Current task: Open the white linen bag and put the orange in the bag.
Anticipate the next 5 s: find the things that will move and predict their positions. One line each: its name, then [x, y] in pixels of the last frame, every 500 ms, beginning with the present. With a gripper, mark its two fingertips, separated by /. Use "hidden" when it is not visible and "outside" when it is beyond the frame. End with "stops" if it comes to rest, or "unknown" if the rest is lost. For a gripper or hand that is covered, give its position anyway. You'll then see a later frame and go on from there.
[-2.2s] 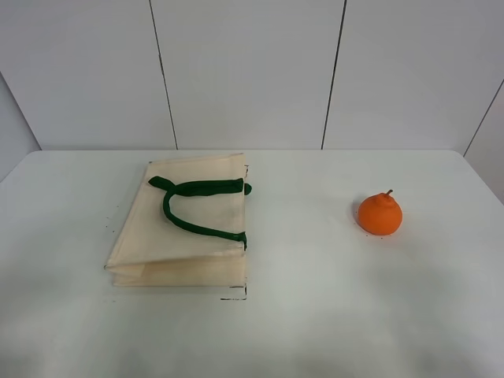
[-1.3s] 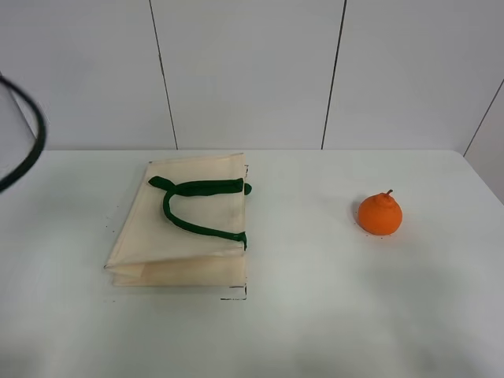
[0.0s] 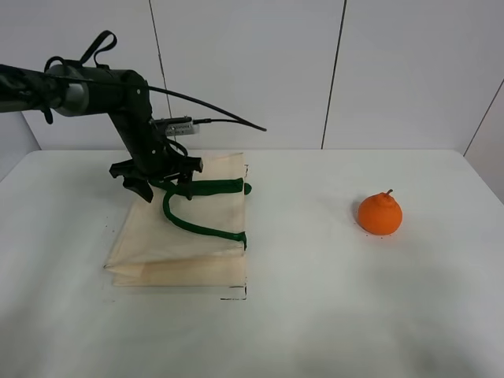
white linen bag with green handles: [187, 223] [187, 223] [186, 222] [186, 221] [189, 212] [198, 207] stops
orange: [380, 214] [380, 214] [380, 214] [380, 214] [380, 214] [380, 214] [380, 214] [379, 213] [355, 186] [276, 160] [226, 179]
left gripper: [150, 202]/[190, 199] [153, 218]/[189, 217] [160, 185]/[180, 184] [167, 150]/[172, 149] [180, 80]/[187, 79] [170, 67]/[178, 65] stops
right gripper: outside outside outside outside outside [400, 189]/[461, 188] [367, 194]/[416, 195] [367, 212]/[402, 210] [350, 186]/[368, 181] [272, 161]/[291, 155] [220, 179]/[238, 173]

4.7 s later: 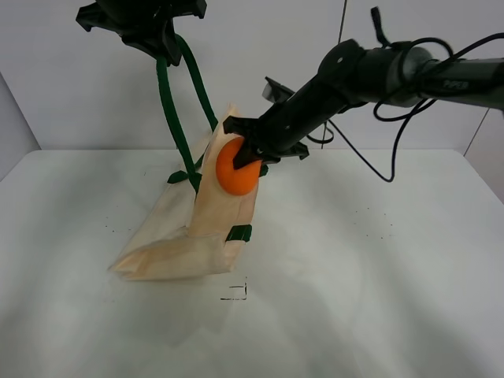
white linen bag with green handles: [198, 207] [198, 207] [199, 209] [200, 210] [200, 210] [200, 210] [200, 210] [200, 210] [200, 215] [200, 225] [200, 229]
orange: [239, 167] [219, 185] [202, 205] [193, 216] [193, 216] [193, 216] [193, 216] [193, 216] [193, 216] hidden hidden
left gripper: [169, 66]/[177, 65] [169, 66]/[177, 65] [170, 66]/[178, 65] [170, 66]/[178, 65] [170, 66]/[178, 65] [170, 66]/[178, 65] [170, 66]/[178, 65] [170, 66]/[178, 65] [177, 90]/[190, 90] [196, 149]/[221, 150] [170, 168]/[202, 168]
right gripper: [235, 168]/[254, 161] [212, 185]/[229, 179] [252, 190]/[288, 182] [312, 191]/[360, 184] [367, 188]/[417, 186] [398, 203]/[458, 202] outside outside outside outside outside

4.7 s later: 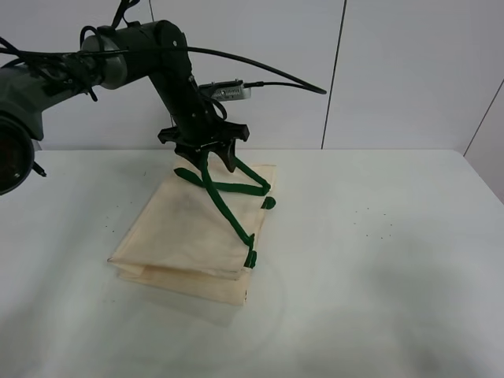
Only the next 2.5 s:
left gripper: [202, 171]/[232, 172] [151, 166]/[185, 166] [101, 162]/[139, 160] [64, 171]/[108, 168] [3, 198]/[62, 194] outside

